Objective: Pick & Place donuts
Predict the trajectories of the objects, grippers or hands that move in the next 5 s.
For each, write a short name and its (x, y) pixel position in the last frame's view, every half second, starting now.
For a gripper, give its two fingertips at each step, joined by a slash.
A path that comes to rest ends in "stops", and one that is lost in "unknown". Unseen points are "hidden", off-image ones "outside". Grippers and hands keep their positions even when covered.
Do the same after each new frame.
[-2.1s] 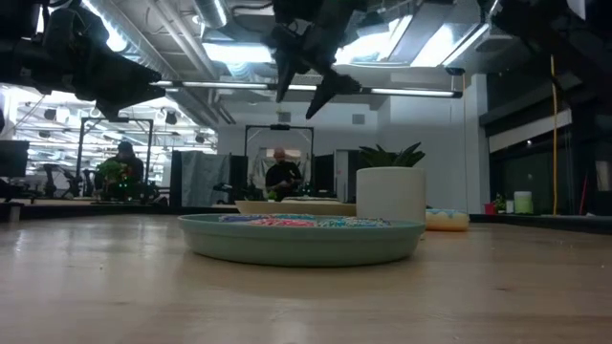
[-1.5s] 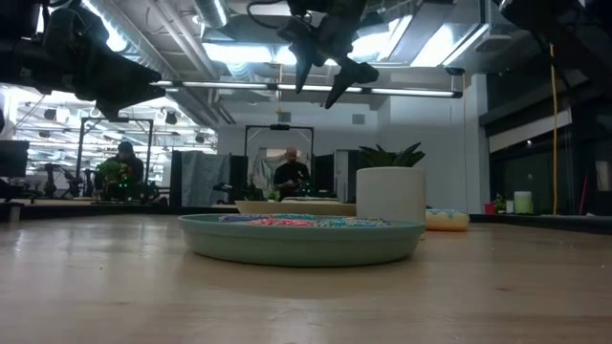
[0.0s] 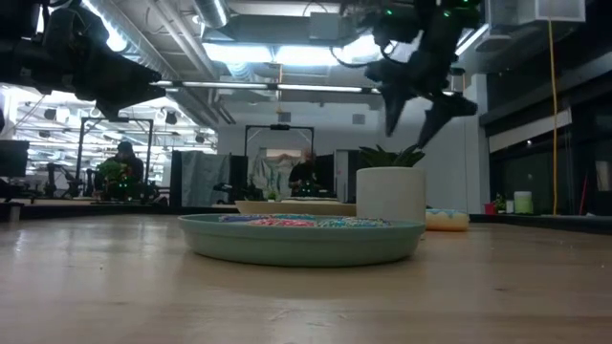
donut with blue icing: (444, 220) (444, 220) (444, 220) (444, 218) (443, 211) (442, 204) (436, 187) (412, 139) (377, 120) (336, 125) (307, 148)
robot's right gripper: (387, 137)/(417, 148) (424, 185)/(455, 193) (443, 210)/(473, 214) (447, 218)/(473, 220) (452, 218)/(466, 219) (456, 218)/(460, 218) (443, 186)/(445, 186) (423, 134)/(426, 135) (385, 117)/(387, 118) (343, 118)/(346, 119) (318, 144)/(320, 144)

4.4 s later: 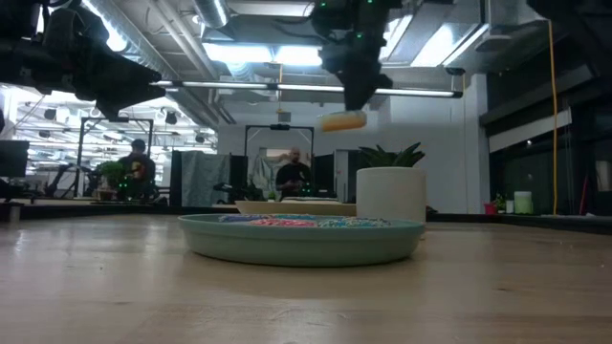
donut with blue icing: (342, 120) (311, 143) (294, 167) (284, 182) (279, 192) (274, 200) stops
robot's right gripper: (351, 117)/(353, 118) (320, 138)/(322, 138) (302, 161)/(304, 161) (291, 181)/(293, 181) (283, 193)/(285, 194) (279, 193)/(284, 193) (276, 188)/(287, 190) (276, 152)/(290, 158) (284, 139)/(305, 145) (284, 130)/(304, 135) (337, 138)/(358, 142)

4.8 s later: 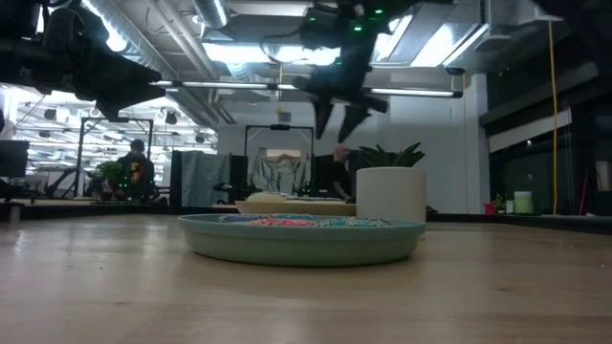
donut with white icing: hidden hidden hidden hidden hidden hidden hidden hidden (381, 169) (374, 149) (365, 131)
robot's right gripper: (316, 138)/(336, 142) (361, 148)/(382, 152) (380, 177)/(402, 178) (390, 196)/(412, 197) (397, 209)/(418, 209) (397, 219)/(416, 218) (402, 214)/(409, 214) (389, 192)/(396, 192) (383, 169)/(389, 169) (380, 145)/(386, 145) (363, 120)/(368, 122)

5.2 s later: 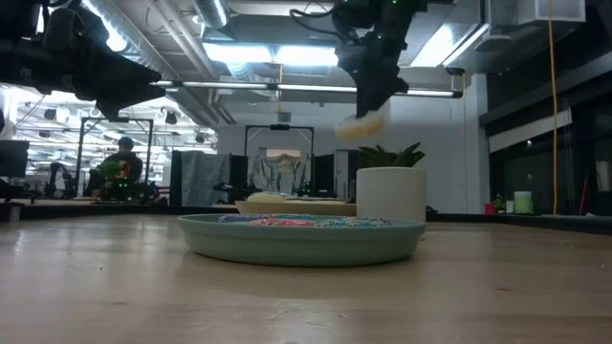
donut with white icing: (361, 126) (340, 154) (320, 165) (315, 172) (316, 182) (322, 189) (327, 191) (330, 199) stops
robot's right gripper: (360, 119)/(365, 121) (341, 145)/(345, 146) (319, 155)/(323, 157) (313, 163)/(318, 166) (316, 175)/(320, 178) (326, 188)/(330, 191) (327, 183)/(331, 187) (332, 195)/(335, 197) (329, 193)/(336, 198) (325, 191)/(339, 198) (299, 145)/(316, 155)

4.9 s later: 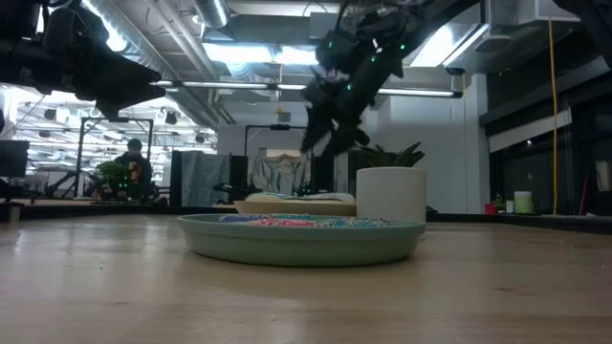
robot's right gripper: (304, 158)/(320, 167) (294, 121)/(312, 131) (277, 85)/(295, 96) (278, 96)/(296, 105) (304, 71)/(319, 83) (346, 101)/(359, 109) (390, 123)/(401, 130) (423, 129)/(436, 133) (440, 135)/(452, 140) (449, 135)/(460, 140) (456, 102)/(467, 112)

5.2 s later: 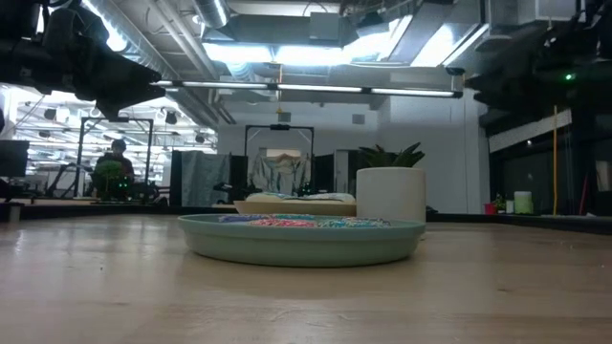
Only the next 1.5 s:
robot's right gripper: (462, 88)/(472, 100) (469, 74)/(478, 88) stops

